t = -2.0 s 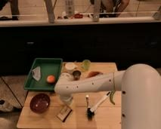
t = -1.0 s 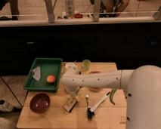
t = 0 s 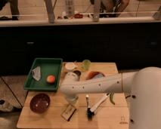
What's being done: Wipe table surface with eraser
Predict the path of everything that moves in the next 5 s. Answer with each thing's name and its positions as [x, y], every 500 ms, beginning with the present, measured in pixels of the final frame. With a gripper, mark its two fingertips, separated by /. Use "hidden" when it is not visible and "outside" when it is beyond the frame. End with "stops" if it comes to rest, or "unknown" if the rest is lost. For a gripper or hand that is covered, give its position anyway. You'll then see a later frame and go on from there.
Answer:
rectangular board eraser: [69, 112] [67, 109] [64, 106] [64, 109] stops
robot gripper: [70, 105]/[74, 108] [67, 102]/[72, 105] [65, 99]/[70, 102] [64, 102]/[69, 104] stops

